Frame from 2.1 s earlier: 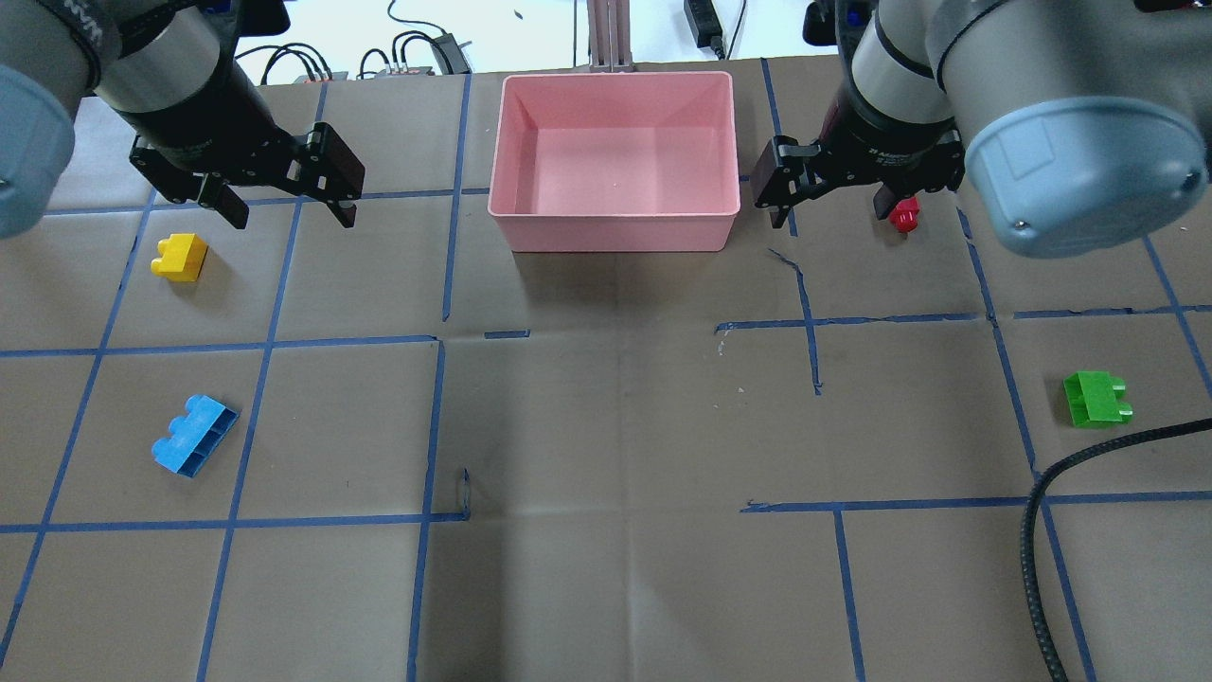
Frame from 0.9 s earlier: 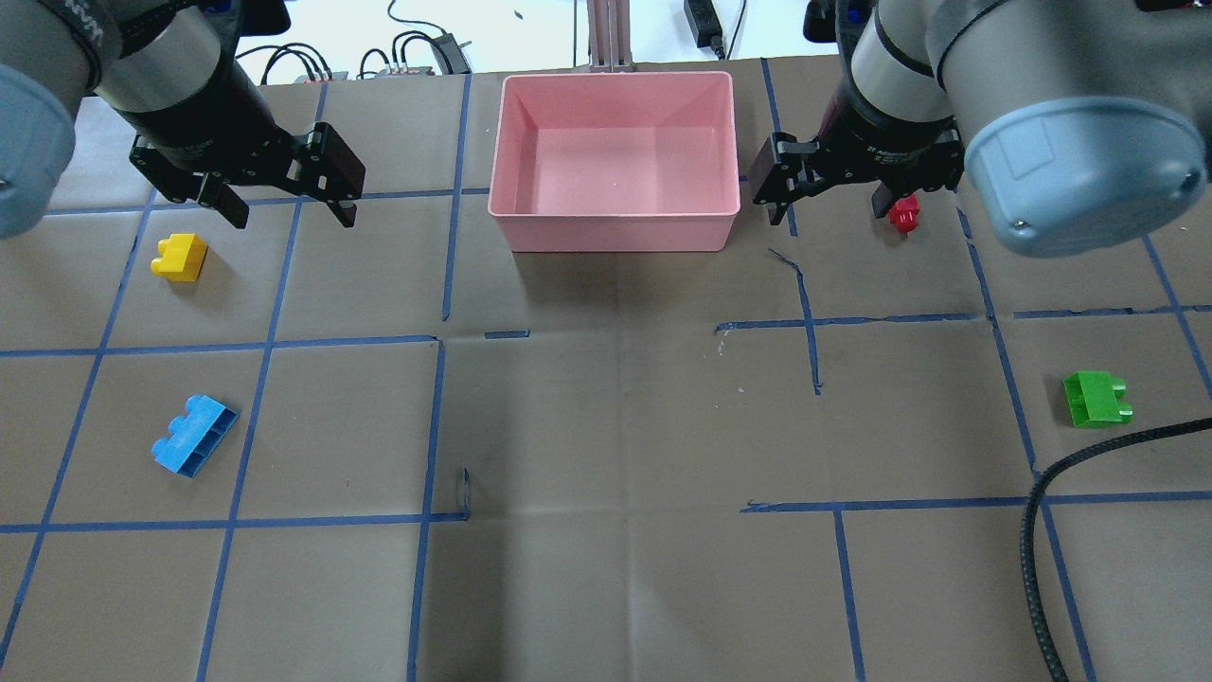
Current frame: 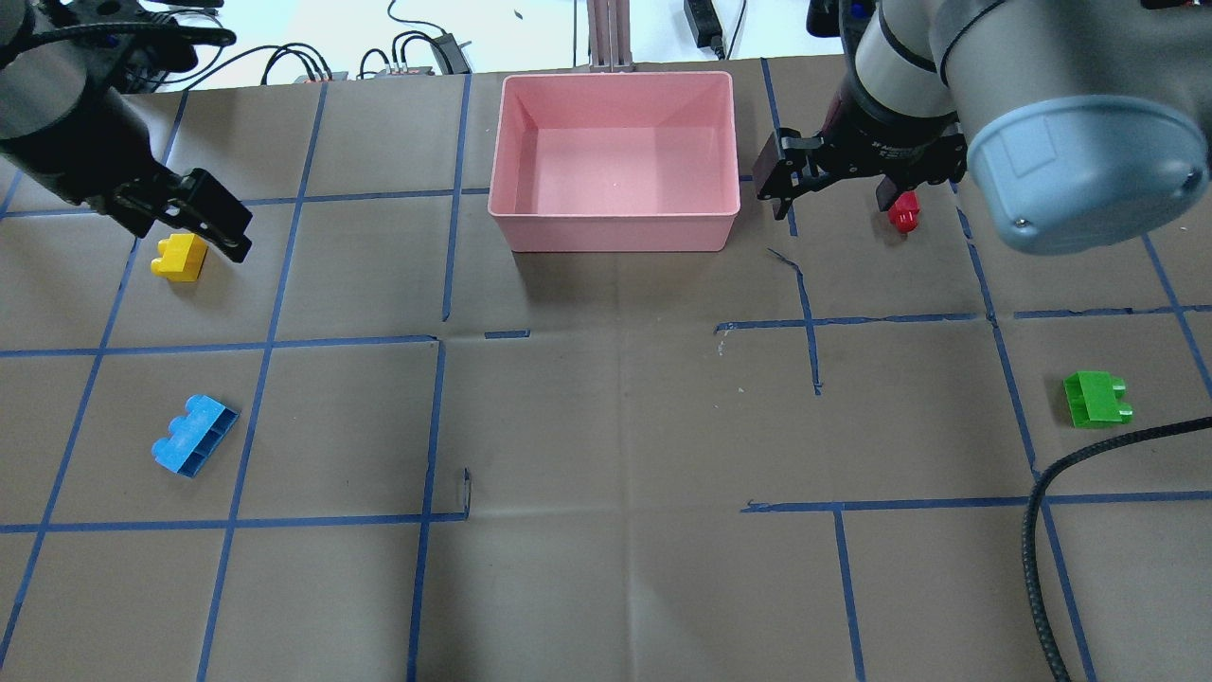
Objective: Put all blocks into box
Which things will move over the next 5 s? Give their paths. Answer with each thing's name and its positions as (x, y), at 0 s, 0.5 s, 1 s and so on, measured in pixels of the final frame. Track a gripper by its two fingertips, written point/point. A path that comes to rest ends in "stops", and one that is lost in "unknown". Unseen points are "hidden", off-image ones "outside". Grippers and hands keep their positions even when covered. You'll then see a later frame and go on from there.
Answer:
robot's left gripper: (155, 236)/(244, 258) (28, 324)/(103, 361) outside/(49, 409) (42, 373)/(97, 407) (102, 394)/(160, 422) (139, 398)/(195, 422) (164, 411)/(218, 436) (175, 415)/(225, 444) (179, 415)/(226, 446) stops
robot's right gripper: (779, 211)/(874, 205) (801, 209)/(895, 198) (940, 203)/(1031, 188) (1025, 277)/(1110, 270) (1056, 324)/(1132, 318) (1085, 342)/(1159, 341) (1075, 361)/(1145, 362) (1072, 378)/(1140, 381) (1069, 389)/(1137, 392) (1068, 396)/(1134, 400) (1071, 400)/(1125, 403)

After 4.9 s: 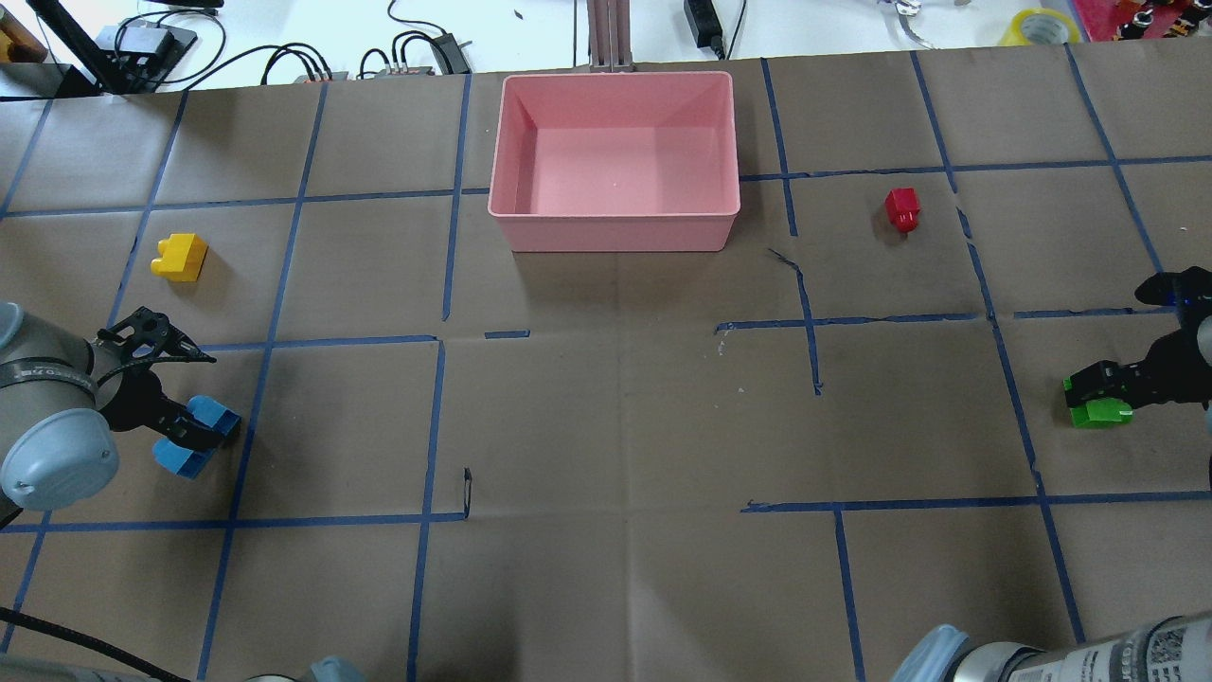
blue block: (193, 436) (193, 436) (164, 403) (97, 325) (80, 249) (141, 196) (224, 168) (301, 157) (378, 147) (445, 144) (504, 148)
green block: (1096, 400) (1107, 396) (1150, 335) (1089, 226) (948, 159) (798, 119) (697, 100) (664, 140) (630, 180) (615, 197) (615, 197)
robot's left gripper: (185, 416)/(223, 442) (189, 417)/(219, 439) (163, 389)/(194, 412) (84, 301)/(115, 326) (57, 231)/(91, 253) (125, 176)/(166, 189) (214, 150)/(261, 149) (294, 141)/(340, 133) (345, 144)/(391, 133) (446, 123)/(489, 108) (498, 93)/(538, 78)
robot's right gripper: (1071, 399)/(1126, 403) (1086, 397)/(1133, 399) (1128, 340)/(1178, 340) (1089, 218)/(1141, 211) (922, 165)/(963, 153) (768, 118)/(805, 112) (657, 94)/(693, 91) (626, 109)/(672, 105) (662, 93)/(717, 89) (790, 97)/(856, 84) (877, 115)/(949, 93)

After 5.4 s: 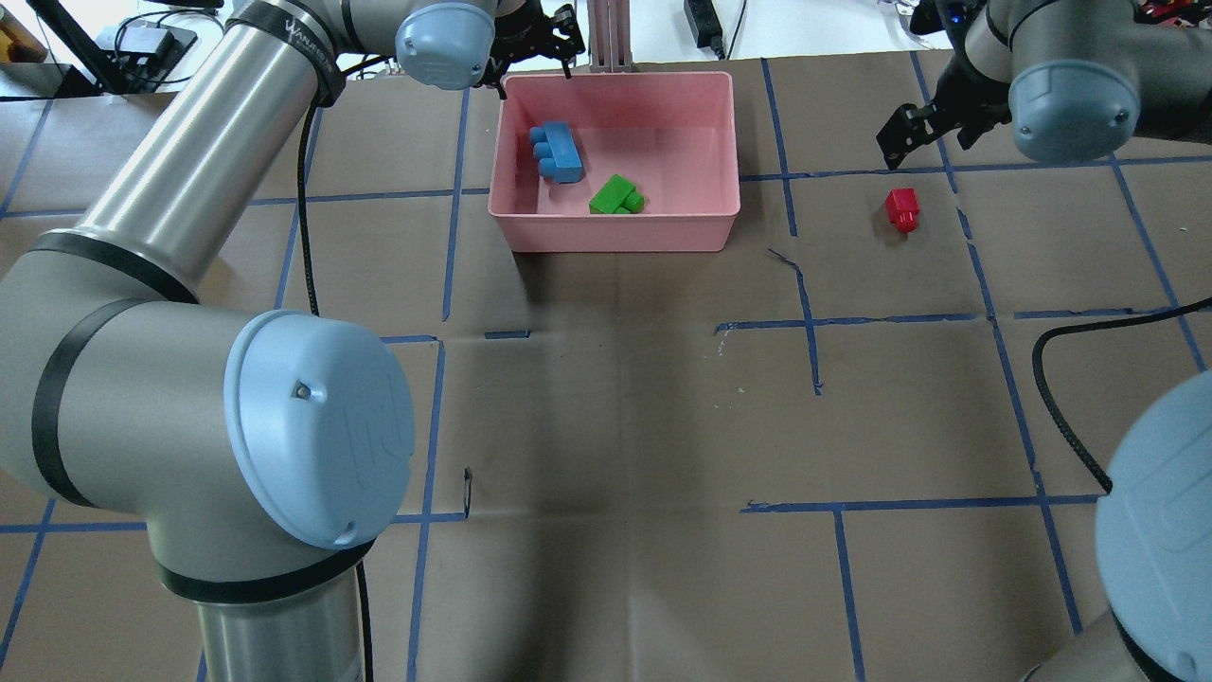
red block: (903, 210) (903, 210) (903, 210) (903, 210) (903, 210) (904, 210) (910, 203) (924, 184) (914, 180) (785, 138) (691, 140)
yellow block: hidden (180, 258) (180, 258) (180, 258) (180, 258) (180, 258) (180, 258) (180, 258) (180, 258) (178, 258) (162, 239)
robot's left gripper: (505, 92)/(561, 73) (450, 76)/(516, 60) (284, 60)/(355, 54) (120, 93)/(186, 100) (51, 177)/(112, 182) (75, 216)/(135, 218) (119, 243)/(177, 237) (149, 267)/(204, 262) (155, 273)/(208, 269) (163, 270)/(200, 268) (153, 260)/(191, 258)
robot's right gripper: (892, 165)/(960, 147) (903, 219)/(967, 208) (900, 213)/(962, 203) (886, 215)/(947, 209) (875, 210)/(933, 204) (877, 210)/(925, 205) (891, 206)/(914, 203) (905, 187)/(929, 184) (895, 182)/(922, 180) (762, 133)/(788, 138) (641, 133)/(666, 139)

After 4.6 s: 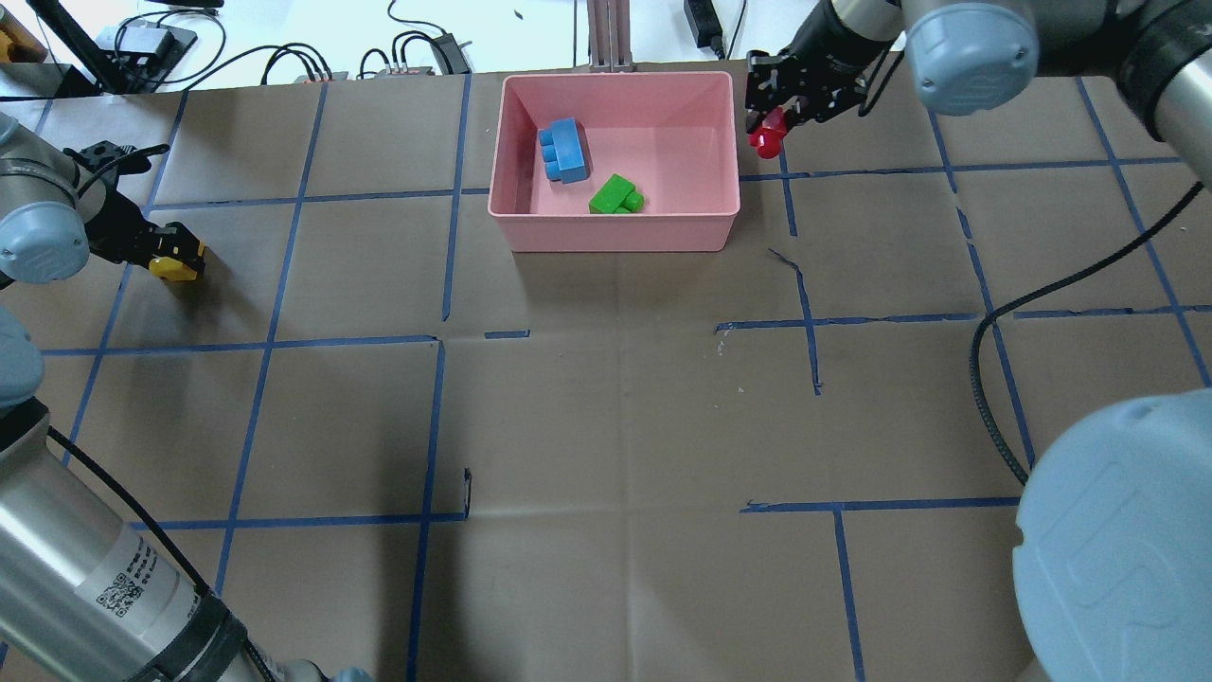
red block: (767, 133) (679, 141) hidden hidden hidden hidden hidden hidden hidden hidden hidden
yellow block: (178, 258) (159, 236) (143, 190) (184, 115) (275, 88) (369, 121) (463, 154) (528, 178) stops
robot's left gripper: (163, 270)/(199, 267) (151, 257)/(188, 255) (123, 208)/(163, 208) (156, 117)/(198, 119) (306, 78)/(352, 71) (469, 97)/(511, 84) (526, 121)/(567, 106) (505, 106)/(568, 85) (417, 85)/(492, 73) (311, 155)/(396, 153) (270, 212)/(361, 215)
robot's right gripper: (744, 128)/(769, 133) (635, 135)/(659, 142) (615, 137)/(664, 149) (647, 146)/(715, 159) (741, 167)/(823, 164) (782, 239)/(876, 231) (814, 232)/(912, 221) (816, 222)/(916, 214) (812, 218)/(913, 214) (809, 227)/(908, 224) (808, 232)/(907, 229)

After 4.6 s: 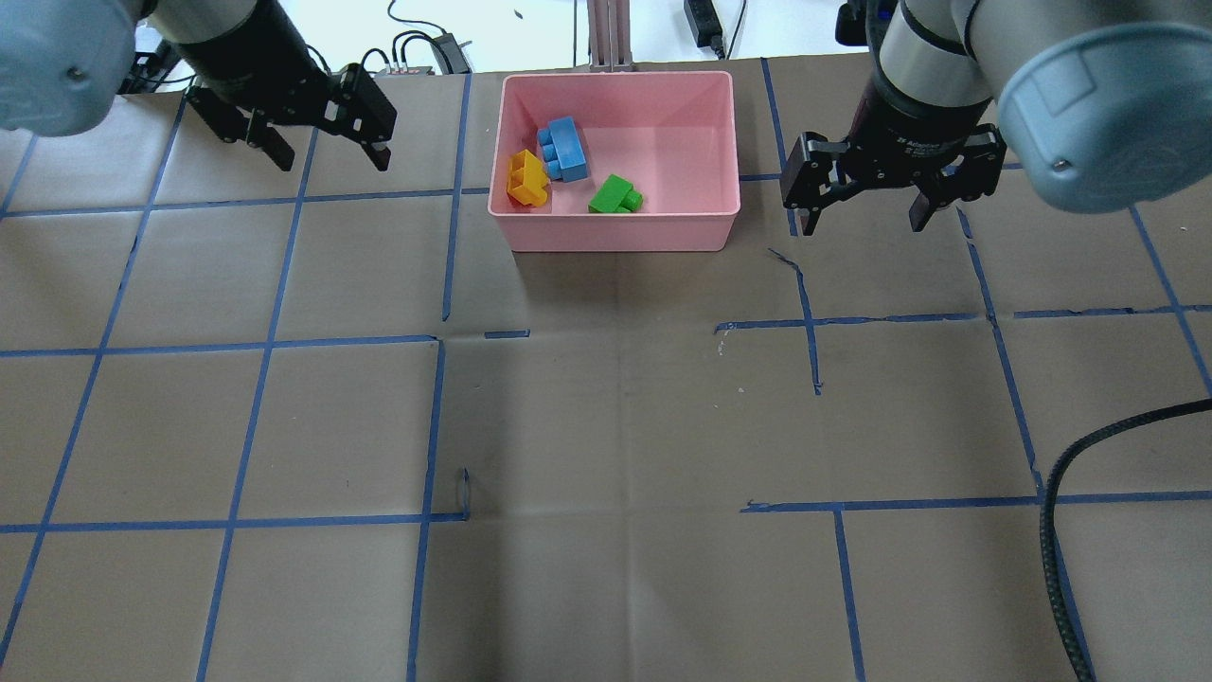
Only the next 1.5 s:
robot's left gripper: (301, 167)/(388, 166) (269, 214)/(360, 217) (260, 218)/(353, 220) (251, 217)/(345, 221)

